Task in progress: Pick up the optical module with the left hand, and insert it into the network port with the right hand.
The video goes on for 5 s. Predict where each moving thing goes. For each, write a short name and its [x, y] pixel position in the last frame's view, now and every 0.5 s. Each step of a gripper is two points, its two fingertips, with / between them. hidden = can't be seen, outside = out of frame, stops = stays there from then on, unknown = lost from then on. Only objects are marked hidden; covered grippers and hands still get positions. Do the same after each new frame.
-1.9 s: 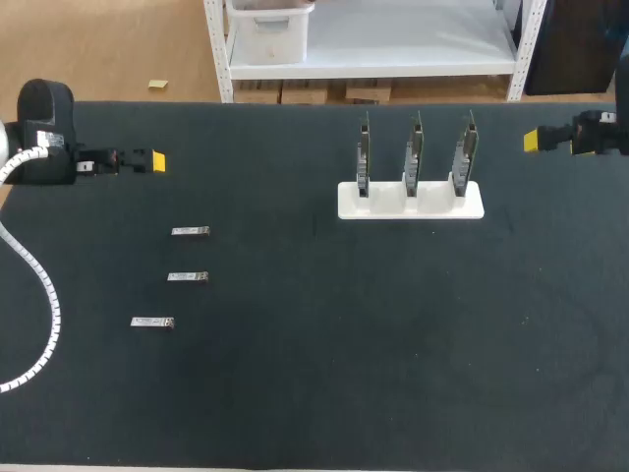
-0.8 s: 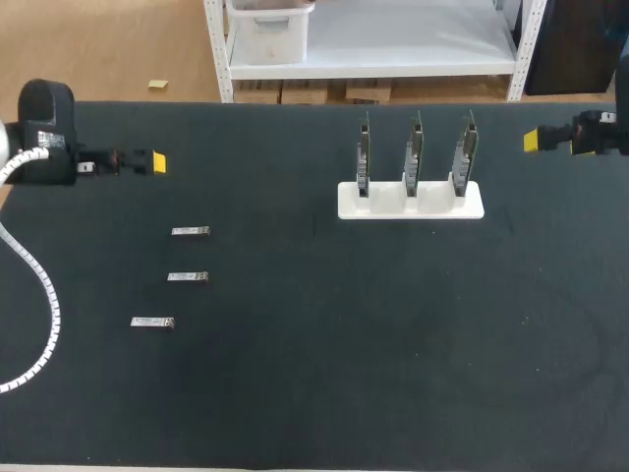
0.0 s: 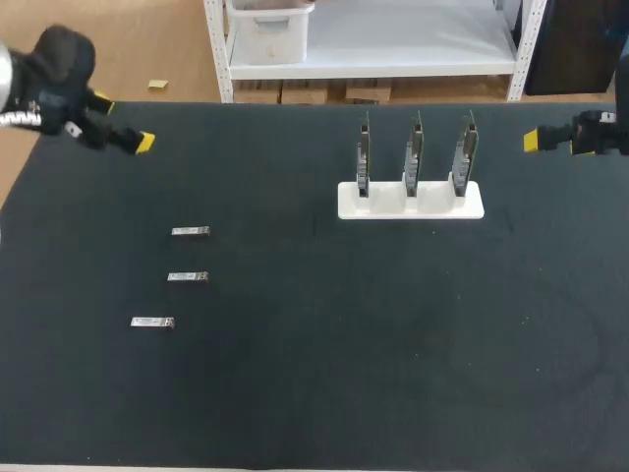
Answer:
silver optical module: [191, 231] [191, 231] [191, 231] [191, 231] [191, 231] [191, 231] [191, 231] [191, 231] [191, 231] [195, 224] [185, 158]
robot's left gripper: [111, 108]/[147, 142] [132, 127]/[151, 171] [148, 160]/[155, 201] [160, 175]/[161, 217] [169, 194]/[169, 235] [174, 207]/[174, 246] [178, 211]/[177, 251] [179, 213]/[178, 253] [181, 221]/[179, 250] [180, 231]/[180, 236] [178, 176]/[181, 180]

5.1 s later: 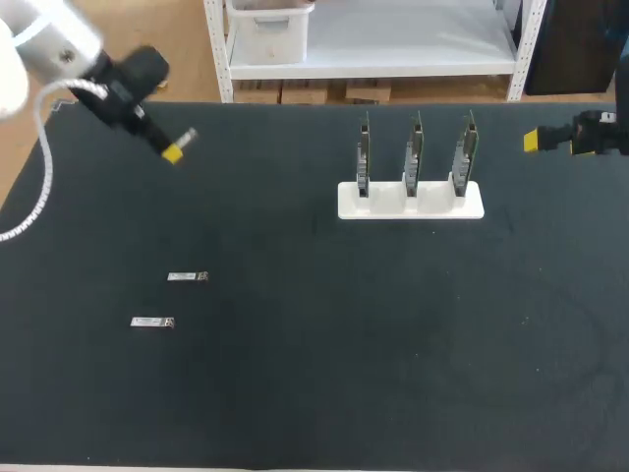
silver optical module: [182, 142] [179, 71] [217, 45] [267, 46] [312, 51] [351, 59] [362, 64] [365, 70] [367, 76] [369, 83] [371, 88]
robot's left gripper: [173, 157]/[176, 161] [171, 88]/[175, 91] [209, 63]/[213, 66] [263, 62]/[264, 67] [309, 66]/[310, 71] [351, 75]/[352, 79] [361, 81]/[361, 85] [367, 88]/[367, 93] [369, 95]/[370, 99] [371, 96]/[372, 101] [371, 104]/[372, 109]

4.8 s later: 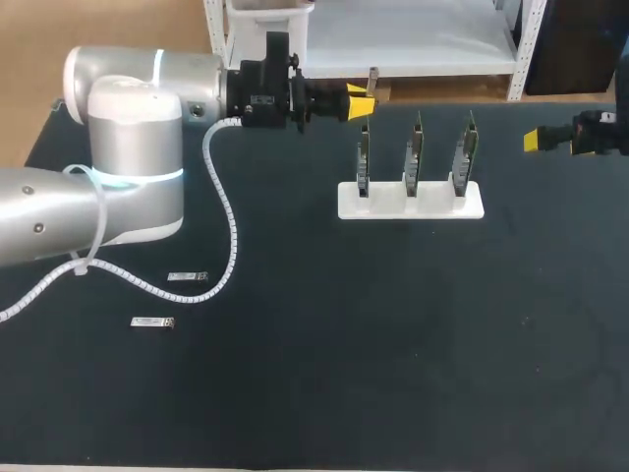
robot's right gripper: [529, 146]/[572, 149] [529, 146]/[572, 149] [529, 146]/[572, 149] [528, 143]/[571, 144] [513, 114]/[549, 92] [468, 102]/[489, 68] [437, 94]/[438, 58] [422, 96]/[409, 71] [414, 88]/[396, 62] [407, 94]/[392, 66] [396, 97]/[384, 66]

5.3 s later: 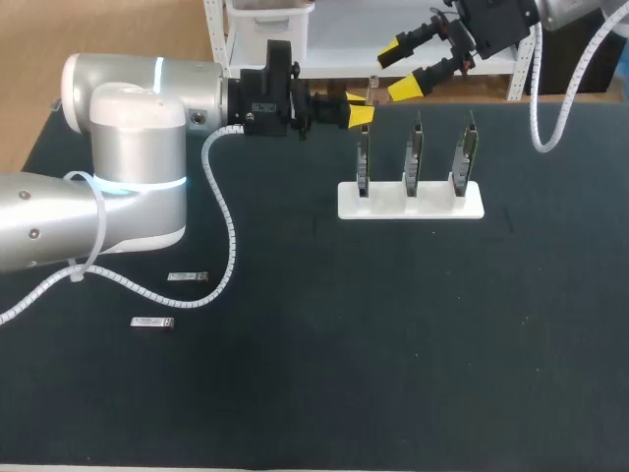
robot's left gripper: [369, 108]/[371, 113] [369, 108]/[371, 113] [369, 108]/[371, 113] [369, 108]/[371, 113] [369, 108]/[371, 113] [369, 107]/[372, 114] [366, 97]/[374, 128] [347, 109]/[355, 141] [346, 117]/[351, 150] [345, 121]/[351, 153] [343, 125]/[350, 157]
robot's right gripper: [391, 92]/[379, 63] [381, 96]/[370, 68] [376, 97]/[365, 70] [373, 94]/[365, 70] [370, 84]/[369, 79] [373, 83]/[372, 79] [374, 83]/[372, 79] [373, 83]/[372, 78] [377, 85]/[375, 80] stops

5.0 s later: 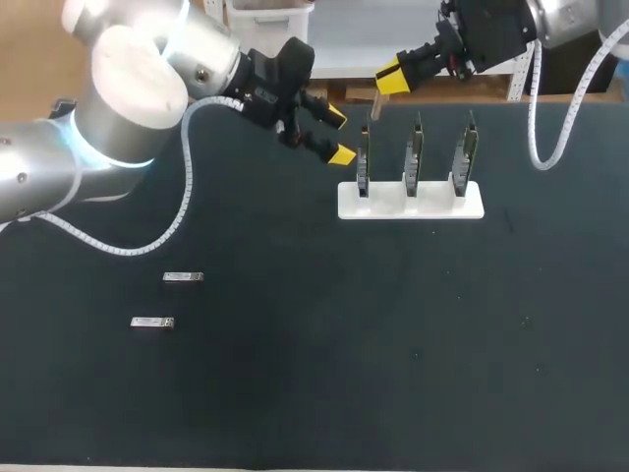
silver optical module: [378, 99] [379, 99] [380, 100] [380, 100] [379, 100] [377, 102] [376, 103] [373, 105] stops
robot's right gripper: [379, 86]/[378, 81] [380, 86]/[379, 81] [381, 86]/[379, 82] [380, 86]/[379, 81] [380, 87]/[379, 82] [377, 87]/[376, 82] [374, 88]/[373, 83] [373, 93]/[371, 88] [368, 95]/[367, 90] stops

